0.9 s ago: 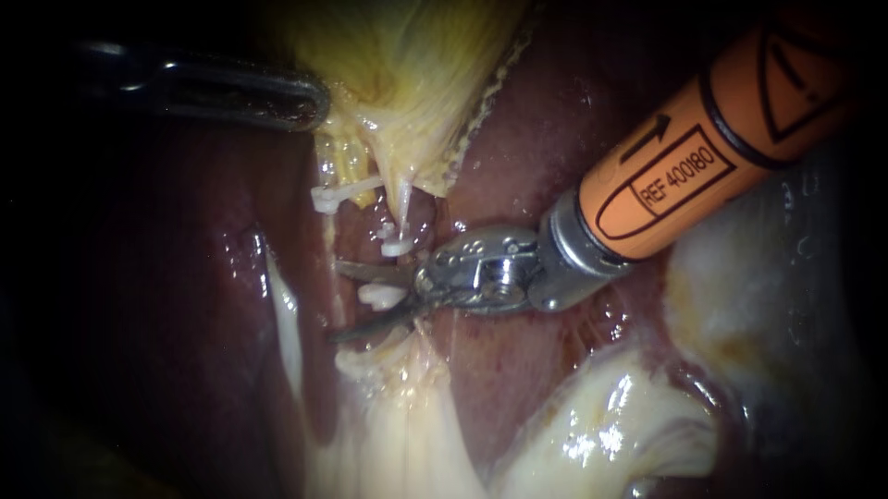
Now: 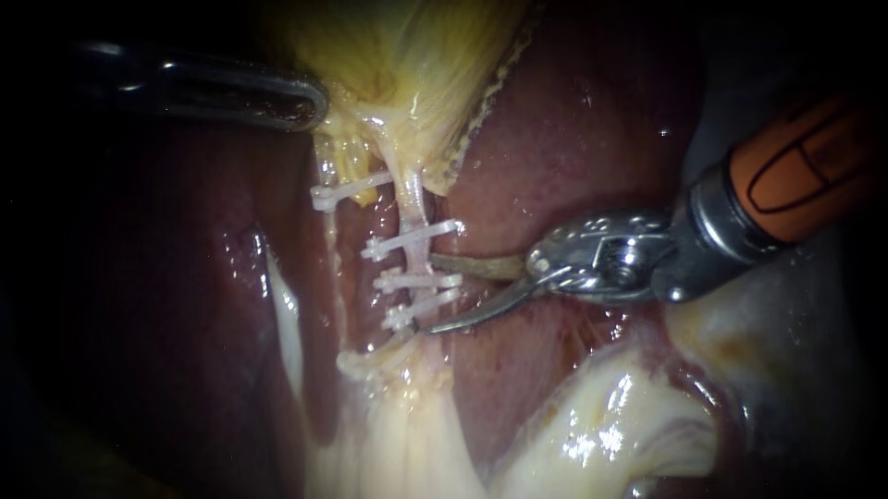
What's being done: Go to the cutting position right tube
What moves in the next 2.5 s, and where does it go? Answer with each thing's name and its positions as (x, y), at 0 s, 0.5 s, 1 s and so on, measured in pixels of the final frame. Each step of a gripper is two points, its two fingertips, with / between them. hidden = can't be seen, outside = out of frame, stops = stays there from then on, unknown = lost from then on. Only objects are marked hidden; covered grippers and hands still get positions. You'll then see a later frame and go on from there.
pale tube with three white clips: (418, 268) (418, 268) (418, 268) (416, 269) (397, 272) (369, 269)
right gripper: (430, 259)/(430, 330) (462, 238)/(448, 284) (434, 245)/(408, 281) (395, 255)/(365, 290) (361, 265)/(332, 308) (327, 262)/(293, 306)

